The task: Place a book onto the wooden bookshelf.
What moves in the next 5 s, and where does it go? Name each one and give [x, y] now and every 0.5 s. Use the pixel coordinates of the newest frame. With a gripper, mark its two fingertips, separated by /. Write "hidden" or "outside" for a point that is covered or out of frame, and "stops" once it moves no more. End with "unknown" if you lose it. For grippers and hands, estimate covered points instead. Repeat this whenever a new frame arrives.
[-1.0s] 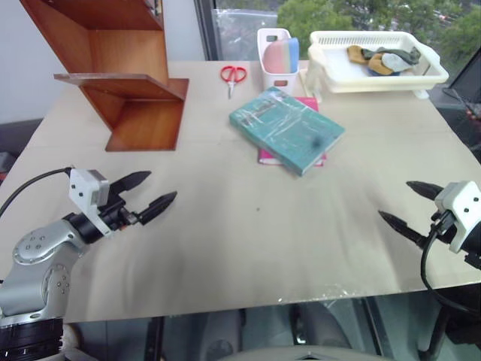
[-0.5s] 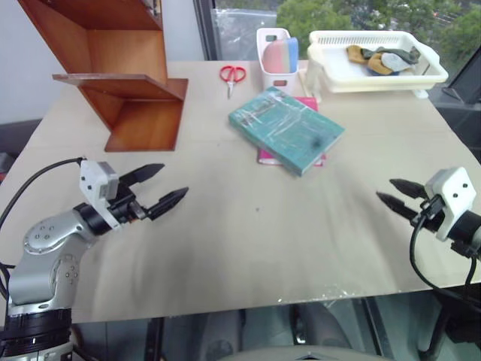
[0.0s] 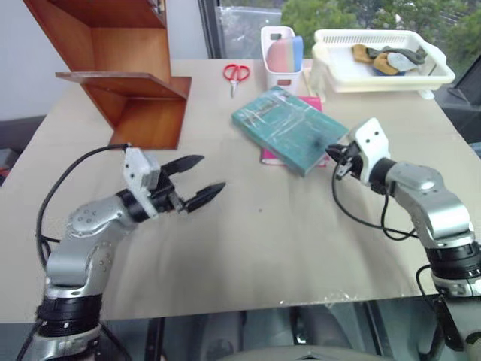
teal book in plastic wrap: [290, 129] [292, 129] [292, 129] [295, 126] [284, 128] [283, 130] [265, 126] [295, 71] [222, 56] [120, 65] [120, 66]
left gripper: [204, 156]/[226, 183] [256, 149]/[252, 156] [273, 129]/[268, 144] [275, 130]/[273, 143] [265, 132]/[263, 145] [262, 129]/[260, 144] [239, 126]/[238, 139] [259, 77]/[268, 86] [194, 43]/[192, 62] [150, 55]/[150, 75] [153, 56]/[152, 77]
right gripper: [328, 146]/[325, 150] [332, 156]/[313, 187] [352, 146]/[325, 178] [357, 150]/[325, 182] [361, 151]/[328, 183] [355, 149]/[324, 181] [356, 150]/[325, 182] [356, 147]/[324, 176] [344, 126]/[314, 157] [328, 98]/[296, 134] [319, 105]/[289, 146]

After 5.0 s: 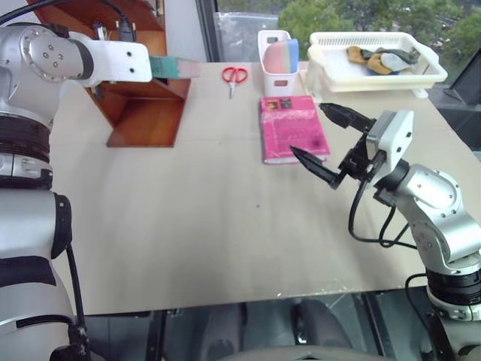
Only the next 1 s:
teal book in plastic wrap: [120, 66] [113, 60] [108, 62]
left gripper: [153, 56]/[152, 77] [132, 39]/[150, 95] [228, 164]/[248, 190]
right gripper: [319, 105]/[289, 146] [324, 92]/[292, 131] [340, 164]/[318, 193]

